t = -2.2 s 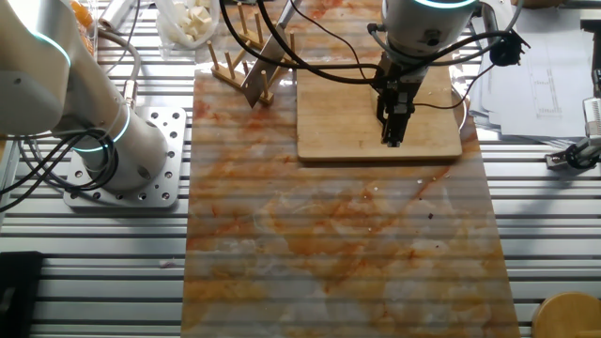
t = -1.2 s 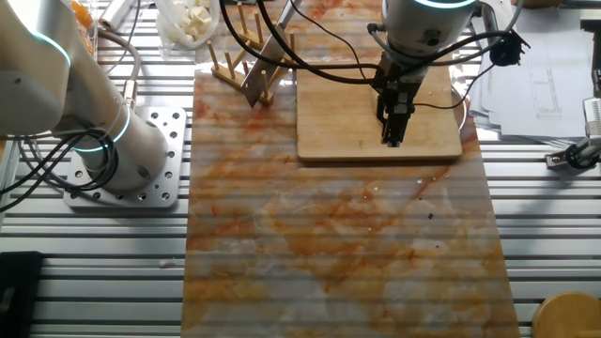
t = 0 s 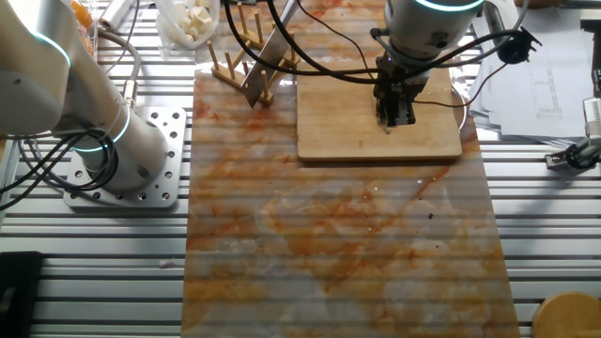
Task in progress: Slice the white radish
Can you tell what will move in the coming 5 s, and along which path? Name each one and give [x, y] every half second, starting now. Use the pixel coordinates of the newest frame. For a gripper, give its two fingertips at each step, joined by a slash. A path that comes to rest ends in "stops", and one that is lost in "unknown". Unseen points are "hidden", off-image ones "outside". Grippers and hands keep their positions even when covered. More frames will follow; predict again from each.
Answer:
gripper: [382, 113]/[384, 123] [384, 118]/[384, 118] [383, 118]/[383, 118] [383, 118]/[383, 118] [383, 119]/[383, 119] [383, 119]/[383, 119] [384, 116]/[384, 116] [382, 112]/[382, 112] [381, 102]/[381, 102] [371, 82]/[371, 82] [369, 82]/[369, 82]

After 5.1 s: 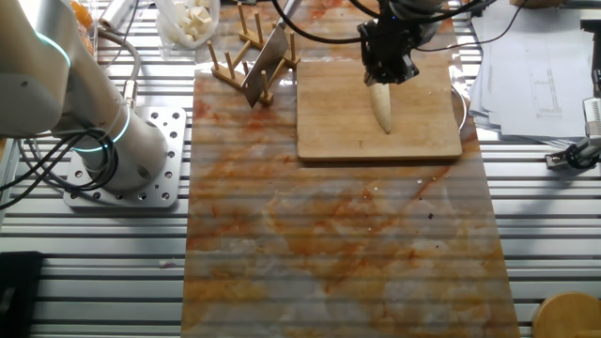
gripper: [370, 82]/[370, 82] [369, 82]/[369, 82] [370, 82]/[370, 82] [344, 47]/[348, 49] [335, 38]/[338, 40] [334, 38]/[337, 41] [334, 38]/[337, 41] [333, 38]/[338, 42] [318, 56]/[327, 61] [309, 34]/[318, 39] [305, 31]/[313, 35]

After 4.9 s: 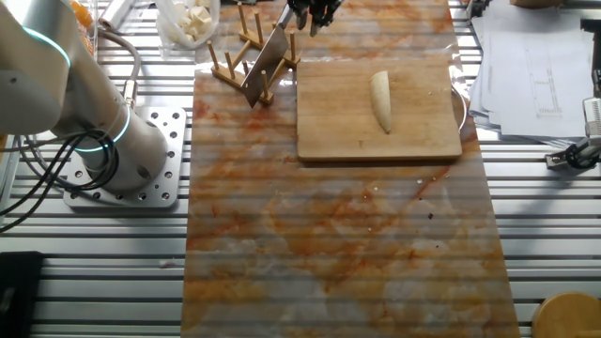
gripper: [304, 30]/[312, 35] [307, 32]/[312, 35] [312, 34]/[312, 34] [306, 34]/[309, 35] [274, 35]/[291, 41] [270, 42]/[287, 47] [266, 41]/[284, 46] [265, 41]/[282, 46] [262, 47]/[279, 52] [262, 52]/[278, 58] [263, 56]/[279, 62]

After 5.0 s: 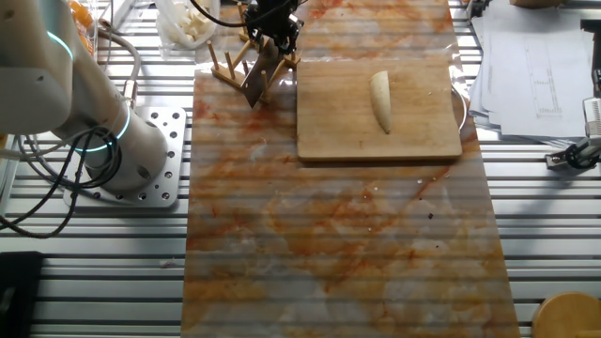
steel cleaver: [269, 55] [269, 55] [269, 55] [269, 55] [270, 53] [270, 50] [272, 46] [279, 35] [288, 26] [303, 26] [322, 31]
gripper: [263, 56]/[279, 62] [265, 58]/[276, 62] [266, 60]/[274, 63] [264, 59]/[278, 65] [268, 62]/[274, 64] [271, 62]/[272, 63] [275, 51]/[275, 51] [284, 39]/[285, 39] [292, 31]/[292, 32] [309, 30]/[309, 30] [328, 40]/[329, 40]

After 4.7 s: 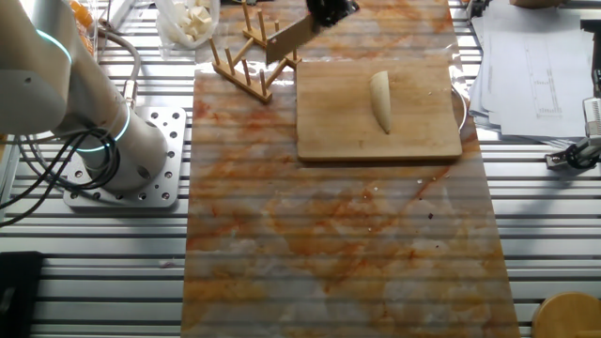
steel cleaver: [311, 28] [329, 33] [339, 48] [352, 43] [353, 42] [354, 41] [359, 41] [373, 44] [384, 50] [387, 54] [385, 59]
gripper: [317, 33]/[317, 34] [332, 45]/[333, 45] [338, 60]/[339, 60] [349, 54]/[349, 54] [350, 53]/[350, 53] [351, 52]/[351, 52] [351, 52]/[351, 52] [372, 55]/[372, 55] [378, 62]/[378, 62] [383, 66]/[383, 66] [383, 70]/[383, 70]

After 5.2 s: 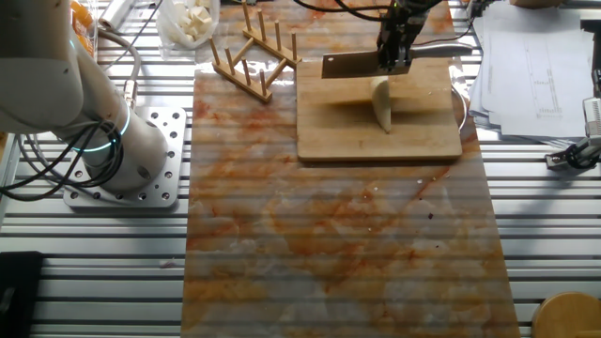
white radish piece: [380, 100] [381, 100] [381, 100] [382, 99] [385, 95] [387, 92] [388, 91] [389, 89] [383, 87] stops
steel cleaver: [385, 61] [381, 64] [376, 68] [377, 66] [379, 63] [380, 61] [380, 61] [379, 62] [372, 63] stops
gripper: [380, 72]/[380, 72] [376, 74]/[376, 75] [370, 77]/[370, 78] [371, 75]/[371, 75] [372, 74]/[372, 74] [374, 72]/[374, 73] [376, 74]/[376, 74] [374, 73]/[374, 73] [366, 74]/[366, 74] stops

